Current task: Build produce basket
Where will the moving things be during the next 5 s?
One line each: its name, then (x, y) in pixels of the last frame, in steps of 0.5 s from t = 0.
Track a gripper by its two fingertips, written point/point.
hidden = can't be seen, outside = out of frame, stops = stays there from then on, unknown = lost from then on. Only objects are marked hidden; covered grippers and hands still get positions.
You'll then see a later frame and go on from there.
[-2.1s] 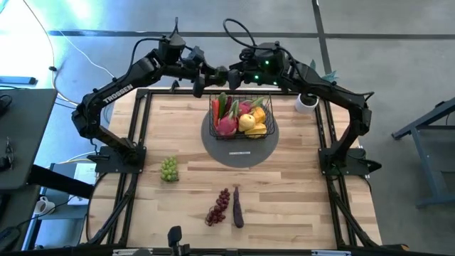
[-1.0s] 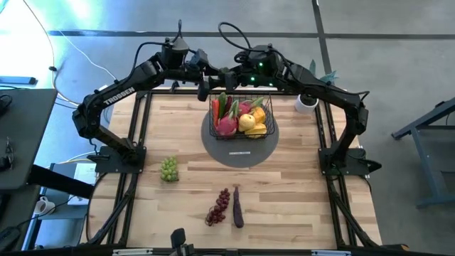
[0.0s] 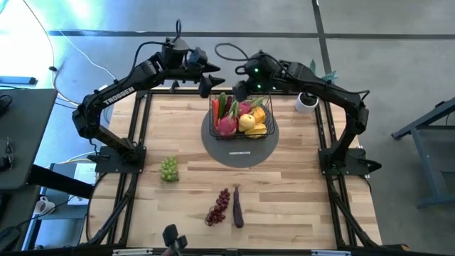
dark green avocado: (240, 88) (252, 103) (259, 116) (260, 124) (259, 127) (259, 129) (259, 129) hidden hidden hidden hidden
robot's left gripper: (220, 70)/(225, 81) (219, 71)/(224, 82) (218, 70)/(223, 80) (217, 72)/(222, 83) (212, 83)/(217, 93) (212, 93)/(216, 104) (210, 107)/(212, 119) (198, 119)/(201, 130) (186, 135)/(193, 145) (175, 152)/(184, 160) (164, 159)/(175, 165)
robot's right gripper: (237, 88)/(243, 85) (254, 101)/(259, 97) (255, 118)/(260, 114) (255, 123)/(260, 120) (250, 125)/(259, 121) (249, 124)/(259, 120) (246, 122)/(256, 120) (242, 132)/(252, 128) (242, 138)/(250, 131) stops

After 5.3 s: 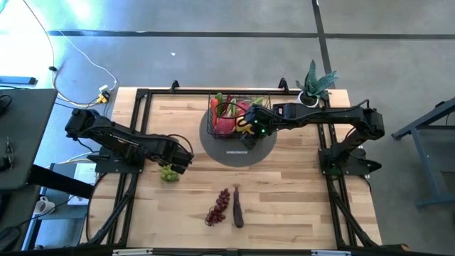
green grape bunch: (169, 170) (168, 170) (170, 171) (174, 171) (181, 153) (188, 131) (196, 115) (203, 100) (214, 92) (228, 93) (241, 95)
robot's left gripper: (161, 159)/(172, 164) (161, 162)/(173, 167) (163, 166)/(172, 169) (172, 166)/(175, 167) (183, 148)/(185, 150) (195, 126)/(196, 128) (196, 106)/(197, 107) (203, 93)/(204, 96) (219, 78)/(221, 80) (236, 76)/(237, 78) (246, 87)/(247, 89)
robot's right gripper: (243, 138)/(250, 130) (243, 138)/(250, 130) (243, 138)/(250, 130) (243, 138)/(250, 130) (238, 136)/(245, 129) (227, 124)/(235, 119) (228, 109)/(238, 106) (232, 94)/(241, 92) (244, 74)/(254, 72) (251, 69)/(261, 69) (251, 69)/(262, 69)

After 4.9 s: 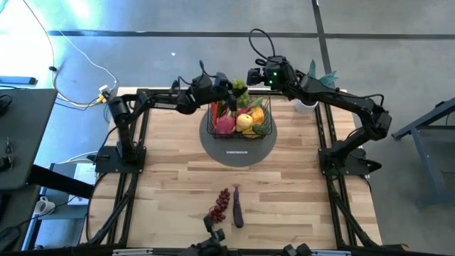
green grape bunch: (240, 94) (242, 97) (243, 101) (245, 102) (246, 103) (247, 104) (247, 105) stops
robot's left gripper: (246, 86)/(247, 88) (246, 89)/(247, 91) (247, 93)/(249, 96) (247, 92)/(251, 99) (248, 92)/(253, 100) (248, 92)/(254, 100) (249, 96)/(254, 105) (249, 94)/(255, 104) (238, 93)/(242, 105) (221, 96)/(223, 110) (205, 105)/(207, 120)
robot's right gripper: (251, 69)/(262, 69) (252, 71)/(262, 71) (251, 72)/(262, 72) (251, 75)/(262, 74) (251, 78)/(261, 76) (250, 79)/(260, 77) (251, 81)/(261, 78) (251, 82)/(261, 79) (246, 89)/(256, 86) (237, 121)/(247, 118) (236, 150)/(245, 148)

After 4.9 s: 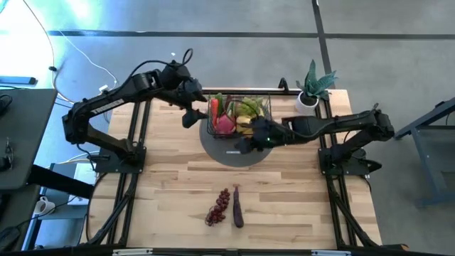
purple eggplant: (237, 209) (237, 209) (237, 209) (237, 209) (238, 209) (238, 209) (236, 203) (231, 175) (226, 142) (224, 114) (222, 92)
robot's left gripper: (207, 102)/(209, 117) (200, 121)/(200, 136) (195, 122)/(197, 137) (195, 122)/(197, 137) (195, 122)/(197, 137) (195, 122)/(197, 137) (195, 122)/(197, 137) (195, 122)/(197, 137) (195, 122)/(197, 137) (201, 115)/(205, 130) (204, 102)/(210, 117)
robot's right gripper: (235, 145)/(244, 143) (234, 170)/(244, 170) (225, 194)/(235, 195) (228, 206)/(238, 206) (230, 206)/(241, 206) (232, 207)/(242, 207) (234, 203)/(238, 204) (227, 179)/(230, 179) (220, 138)/(223, 138) (218, 98)/(221, 98) (218, 90)/(221, 89)

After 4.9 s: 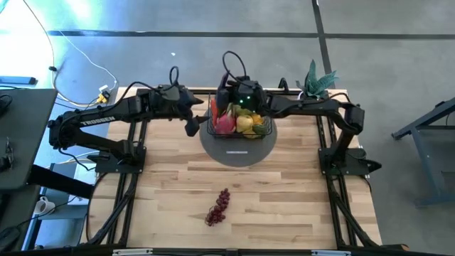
purple eggplant: (223, 91) (221, 98) (220, 102) (221, 104) (223, 106) stops
robot's left gripper: (204, 103)/(209, 118) (204, 102)/(210, 117) (203, 102)/(210, 117) (204, 103)/(210, 118) (204, 110)/(209, 124) (203, 131)/(205, 145) (200, 144)/(204, 158) (200, 161)/(206, 175) (206, 178)/(214, 192) (208, 192)/(216, 206) (212, 204)/(219, 218)
robot's right gripper: (219, 88)/(222, 88) (216, 98)/(219, 98) (215, 100)/(220, 100) (214, 99)/(222, 100) (217, 97)/(225, 96) (224, 106)/(232, 105) (223, 126)/(231, 122) (223, 142)/(229, 137) (227, 148)/(234, 142) (230, 149)/(236, 143) (233, 150)/(240, 143)

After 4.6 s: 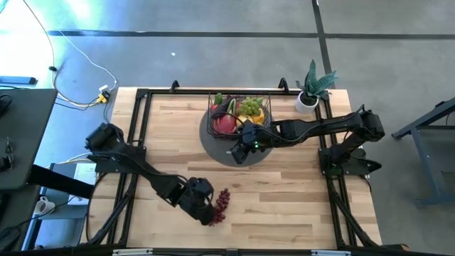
red grape bunch: (218, 208) (219, 208) (219, 207) (219, 204) (219, 196) (218, 190) (217, 177) (217, 162) (219, 151) (222, 143) (222, 136)
robot's left gripper: (209, 195)/(216, 209) (211, 205)/(219, 218) (213, 205)/(217, 215) (215, 205)/(216, 209) (216, 194)/(216, 195) (216, 191)/(216, 191) (218, 172)/(218, 172) (217, 155)/(217, 155) (220, 147)/(220, 147) (222, 140)/(222, 140) (222, 136)/(222, 136)
robot's right gripper: (230, 149)/(237, 143) (233, 150)/(240, 143) (234, 150)/(240, 143) (234, 152)/(240, 145) (234, 157)/(239, 149) (233, 161)/(237, 153) (233, 167)/(236, 157) (225, 160)/(227, 150) (223, 154)/(225, 142) (222, 149)/(225, 140) (222, 143)/(222, 143)

